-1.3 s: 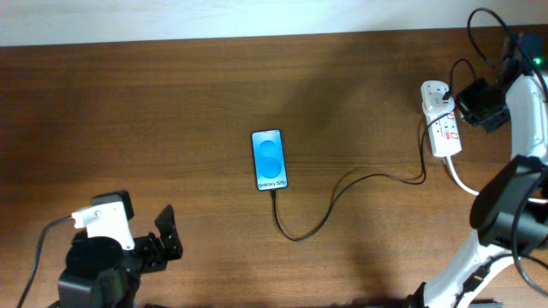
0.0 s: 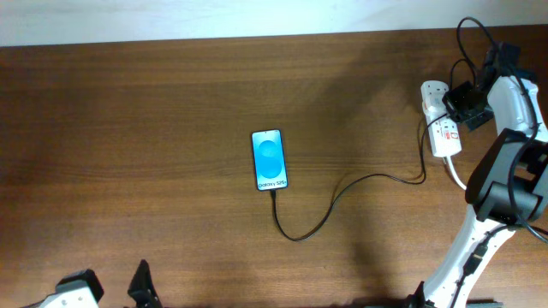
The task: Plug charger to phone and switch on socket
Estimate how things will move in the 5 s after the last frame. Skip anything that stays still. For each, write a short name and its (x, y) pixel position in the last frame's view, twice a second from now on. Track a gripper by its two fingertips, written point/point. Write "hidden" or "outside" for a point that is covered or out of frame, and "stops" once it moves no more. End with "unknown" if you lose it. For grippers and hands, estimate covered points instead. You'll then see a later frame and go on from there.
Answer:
robot's left gripper: (89, 279)/(144, 262) (81, 297)/(136, 282) (81, 297)/(137, 282) (81, 297)/(137, 282) (81, 297)/(136, 282) (67, 291)/(122, 272) (123, 196)/(167, 186) (144, 200)/(186, 193) stops
robot's right gripper: (455, 109)/(455, 109) (447, 116)/(447, 116) (466, 108)/(466, 108) (455, 108)/(456, 108) (460, 121)/(460, 121) outside outside outside (525, 166)/(545, 162) (513, 262)/outside (460, 168)/(515, 174)

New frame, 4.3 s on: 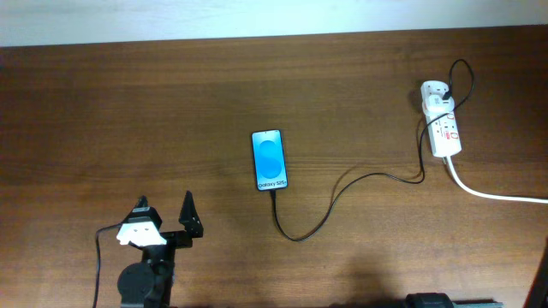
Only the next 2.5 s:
robot's right gripper: (527, 265)/outside (487, 204)/(540, 192) (436, 167)/(487, 171) (397, 183)/(445, 182) stops

